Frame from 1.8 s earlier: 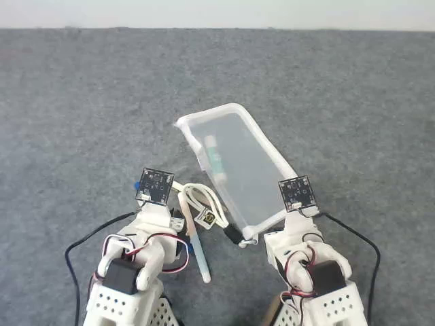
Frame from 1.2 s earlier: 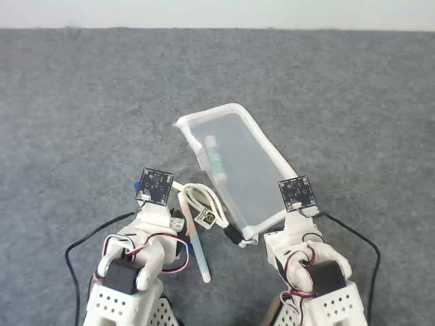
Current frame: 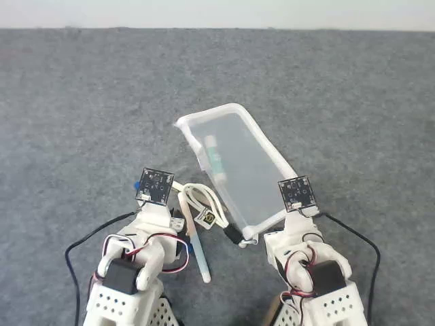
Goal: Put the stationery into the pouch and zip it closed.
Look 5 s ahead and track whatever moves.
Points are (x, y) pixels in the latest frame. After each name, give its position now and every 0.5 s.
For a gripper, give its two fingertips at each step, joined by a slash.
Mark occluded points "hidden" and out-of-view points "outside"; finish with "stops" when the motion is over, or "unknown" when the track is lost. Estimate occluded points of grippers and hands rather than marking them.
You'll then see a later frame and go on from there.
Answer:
translucent white zipper pouch: (241, 169) (241, 169) (241, 168) (241, 168) (241, 168) (240, 161) (238, 125) (237, 118) stops
right gripper: (276, 225)/(281, 223) (271, 229)/(278, 226) (267, 226)/(277, 223) (265, 222)/(278, 219) (263, 221)/(281, 215) (257, 224)/(274, 218) (261, 190)/(278, 188) (252, 186)/(270, 183) (239, 190)/(259, 184) (241, 189)/(261, 187) (248, 185)/(258, 185)

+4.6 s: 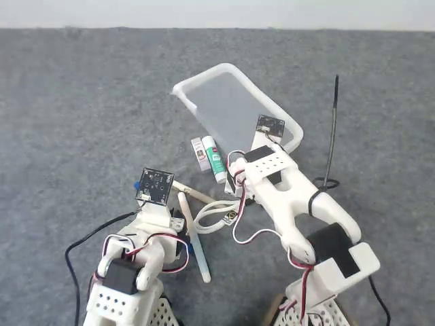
translucent white zipper pouch: (237, 119) (237, 118) (229, 113) (221, 117) (213, 122) (210, 126) (211, 128) (215, 131) stops
left gripper: (162, 207)/(167, 209) (162, 207)/(167, 209) (162, 207)/(167, 209) (162, 207)/(167, 209) (162, 207)/(167, 209) (162, 207)/(167, 209) (165, 205)/(170, 206) (167, 199)/(172, 200) (166, 190)/(179, 192) (163, 180)/(190, 184) (161, 170)/(201, 176)
right gripper: (242, 188)/(262, 187) (250, 185)/(257, 184) (235, 175)/(241, 173) (225, 164)/(231, 162) (217, 162)/(223, 159) (214, 167)/(220, 164) (219, 164)/(225, 160) (223, 163)/(229, 160) stops

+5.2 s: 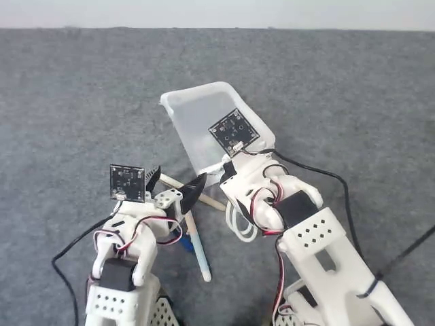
translucent white zipper pouch: (215, 130) (215, 132) (215, 131) (208, 128) (196, 131) (183, 133) (185, 135) (191, 146) (190, 153) (172, 152) (134, 151)
left gripper: (160, 166)/(206, 173) (160, 169)/(206, 177) (160, 173)/(203, 181) (149, 170)/(184, 174) (138, 170)/(159, 171) (126, 169)/(133, 168) (121, 168)/(142, 168) (130, 168)/(172, 174) (135, 175)/(149, 176) (125, 177)/(131, 177) (87, 173)/(94, 172)
right gripper: (224, 164)/(229, 161) (216, 169)/(222, 166) (216, 170)/(222, 167) (218, 173)/(223, 170) (224, 171)/(229, 168) (230, 170)/(235, 166) (229, 176)/(234, 172) (226, 188)/(232, 184) (218, 201)/(225, 195) (231, 197)/(253, 182) (234, 187)/(259, 170)

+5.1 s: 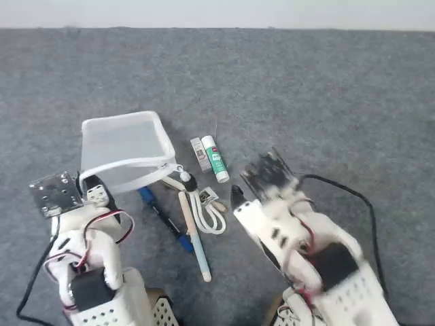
translucent white zipper pouch: (126, 151) (121, 152) (116, 152) (112, 153) (112, 153) (116, 154) (123, 156) (127, 157) (126, 156) (129, 147) (129, 136)
green and white glue stick: (215, 159) (215, 159) (215, 159) (216, 159) (217, 161) (219, 164) (222, 166) (224, 167) (219, 158) (191, 132) (155, 123)
left gripper: (78, 173)/(85, 171) (74, 174)/(80, 173) (69, 176)/(76, 175) (66, 177)/(72, 176) (66, 177)/(72, 176) (69, 175)/(76, 174) (75, 171)/(82, 170) (78, 167)/(85, 167) (74, 160)/(81, 159) (79, 142)/(86, 141) (83, 135)/(91, 133)
right gripper: (233, 185)/(259, 168) (222, 175)/(247, 161) (212, 164)/(235, 153) (204, 157)/(225, 148) (208, 159)/(223, 152) (211, 161)/(223, 155) (214, 162)/(227, 157) (215, 162)/(228, 157) (208, 152)/(223, 144) (176, 131)/(198, 115) (140, 123)/(162, 104)

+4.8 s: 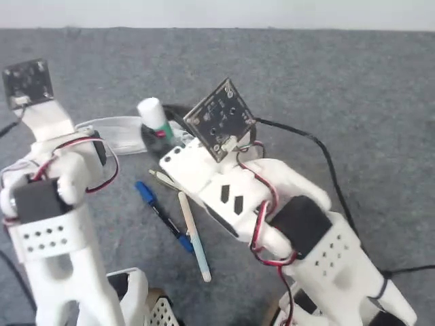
translucent white zipper pouch: (129, 137) (129, 135) (129, 133) (128, 131) (123, 132) (101, 133) (77, 137) (73, 138) (73, 138) (74, 138) (77, 138)
green and white glue stick: (158, 124) (150, 121) (141, 118) (133, 118) (125, 128) (104, 133) (83, 135) stops
pale purple eraser: hidden hidden hidden hidden hidden hidden hidden (198, 158) (199, 158) (199, 161) (199, 171)
left gripper: (83, 135)/(90, 133) (84, 134)/(92, 132) (85, 134)/(93, 131) (85, 133)/(93, 130) (80, 132)/(87, 128) (56, 136)/(64, 132) (32, 144)/(40, 139) (29, 147)/(37, 142) (29, 147)/(37, 142) (30, 147)/(38, 142) (33, 146)/(40, 141)
right gripper: (143, 125)/(165, 106) (135, 121)/(157, 102) (127, 116)/(148, 99) (126, 112)/(147, 95) (151, 111)/(176, 91) (175, 121)/(202, 104) (186, 147)/(212, 136) (187, 159)/(211, 150) (190, 159)/(210, 152) (192, 162)/(209, 156) (193, 169)/(206, 164)

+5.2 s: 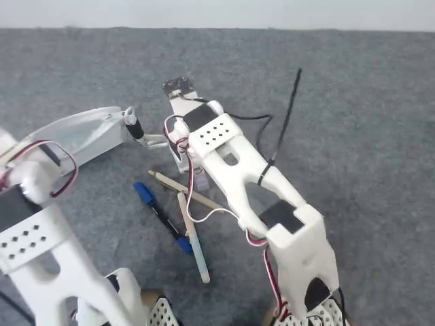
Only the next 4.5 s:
translucent white zipper pouch: (78, 139) (83, 137) (86, 138) (86, 138) (94, 134) (98, 135) (112, 133) (126, 131) (135, 131) (136, 131)
green and white glue stick: (83, 136) (87, 137) (88, 138) (88, 138) (89, 143) (93, 144) (102, 138) (111, 133) stops
pale purple eraser: (199, 175) (200, 170) (194, 175) (202, 178) (174, 157) (165, 153) (158, 135) (152, 116) (141, 114) (139, 116)
left gripper: (34, 146)/(41, 141) (41, 144)/(49, 140) (46, 145)/(53, 141) (46, 145)/(53, 141) (54, 143)/(62, 139) (59, 144)/(67, 140) (74, 143)/(81, 139) (88, 142)/(96, 139) (93, 141)/(101, 139) (95, 142)/(103, 139)
right gripper: (193, 172)/(205, 168) (194, 167)/(206, 163) (187, 173)/(199, 167) (194, 177)/(207, 170) (162, 162)/(180, 149) (154, 157)/(173, 146) (147, 137)/(167, 127) (139, 117)/(161, 107) (131, 114)/(150, 105) (128, 116)/(144, 103)

